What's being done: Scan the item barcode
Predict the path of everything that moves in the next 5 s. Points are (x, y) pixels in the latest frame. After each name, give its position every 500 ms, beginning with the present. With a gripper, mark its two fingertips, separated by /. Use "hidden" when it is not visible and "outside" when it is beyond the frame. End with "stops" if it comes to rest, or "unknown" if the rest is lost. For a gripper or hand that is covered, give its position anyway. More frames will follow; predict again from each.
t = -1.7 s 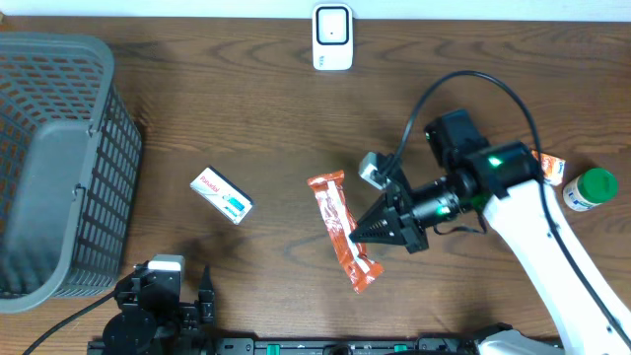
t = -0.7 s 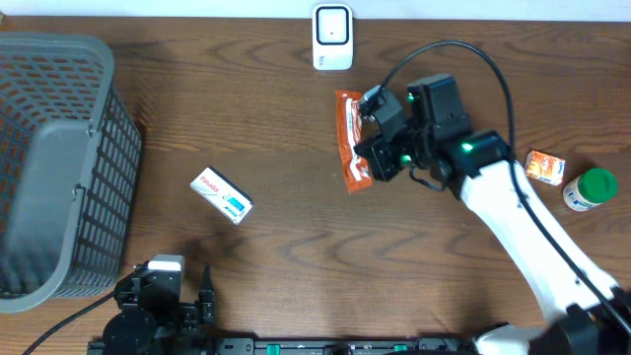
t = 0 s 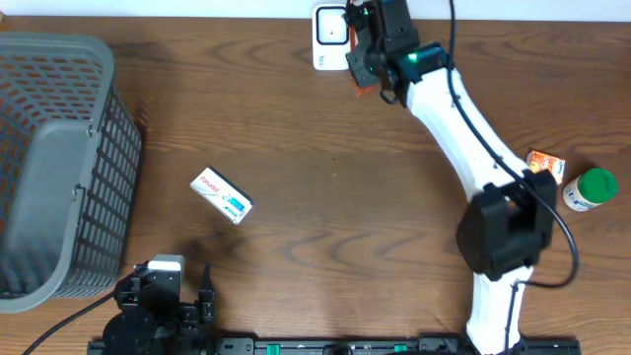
red snack bar packet: (362, 54) (356, 24) (360, 32) (368, 55) hidden (494, 123) (520, 163) (505, 152) stops
small orange box: (544, 167) (544, 167) (544, 167) (544, 167) (544, 167) (546, 168) (555, 177) (574, 185) stops
white bottle with green cap: (590, 189) (590, 189) (590, 189) (590, 189) (590, 189) (590, 189) (594, 192) (614, 204) stops
robot's right gripper: (366, 51)/(366, 51) (369, 20)/(369, 20) (371, 48)/(371, 48) (371, 54)/(371, 54) (430, 55)/(430, 55) (510, 132)/(510, 132) (524, 171)/(549, 178) (439, 131)/(485, 140) (294, 161)/(331, 139) (227, 188)/(255, 152) (210, 205)/(235, 169)

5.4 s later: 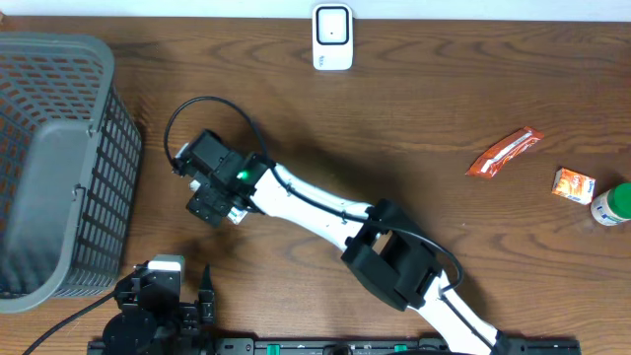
white Panadol box: (221, 194) (241, 196) (260, 198) (286, 194) (315, 186) (332, 181) (333, 181) (332, 183) (325, 190) (316, 195) (304, 192)
robot's right gripper: (198, 207)/(223, 170) (208, 201)/(230, 177) (240, 201)/(250, 192) (302, 189)/(313, 183) (305, 178)/(346, 163) (297, 166)/(339, 152) (311, 186)/(351, 171) (327, 180)/(347, 173) (319, 186)/(335, 180) (306, 201)/(321, 196) (298, 191)/(309, 191)

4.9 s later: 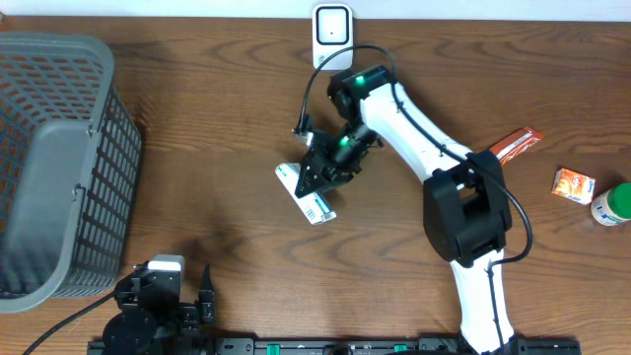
white Panadol box: (305, 193) (304, 187) (307, 174) (327, 135) (348, 96) hidden hidden hidden (332, 30) (372, 54) (439, 95)
robot's right gripper: (298, 195)/(309, 195) (298, 183)/(307, 184) (296, 179)/(304, 180) (315, 149)/(328, 146) (338, 99)/(356, 92) (354, 43)/(372, 33) (353, 19)/(368, 7) (314, 41)/(319, 26) (327, 33)/(329, 17) (336, 47)/(339, 31) (405, 72)/(417, 59)

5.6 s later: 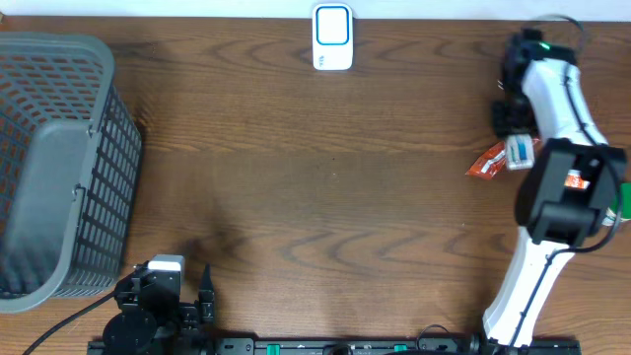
white Panadol box: (519, 144) (532, 160) stops
robot's left gripper: (150, 265)/(204, 269) (150, 265)/(204, 269) (150, 265)/(204, 269) (150, 265)/(204, 269) (148, 256)/(203, 261) (134, 226)/(196, 231) (160, 196)/(216, 204) (174, 196)/(226, 204) stops
robot's right gripper: (508, 140)/(531, 139) (529, 131)/(572, 150) (574, 68)/(629, 91) (580, 157)/outside (601, 173)/outside (568, 212)/outside (572, 221)/outside (581, 229)/outside (573, 256)/outside outside outside

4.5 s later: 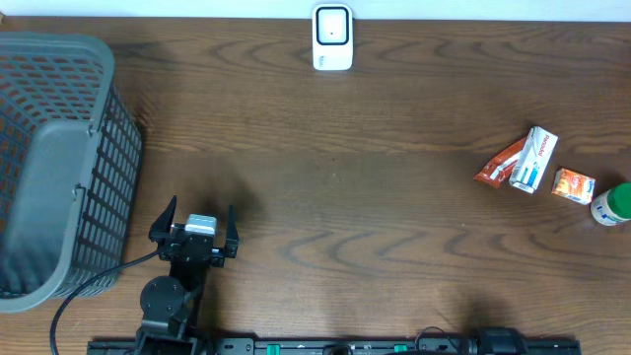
robot's left gripper: (176, 199)/(227, 207) (176, 199)/(227, 207) (176, 199)/(227, 207) (176, 199)/(227, 207) (176, 199)/(227, 207) (176, 199)/(227, 207) (176, 199)/(227, 207) (176, 199)/(227, 207) (176, 199)/(227, 207) (167, 200)/(218, 206) (158, 203)/(209, 203)
robot's right gripper: outside outside outside outside (559, 222)/outside (498, 189)/(565, 190) (467, 196)/(520, 199) stops

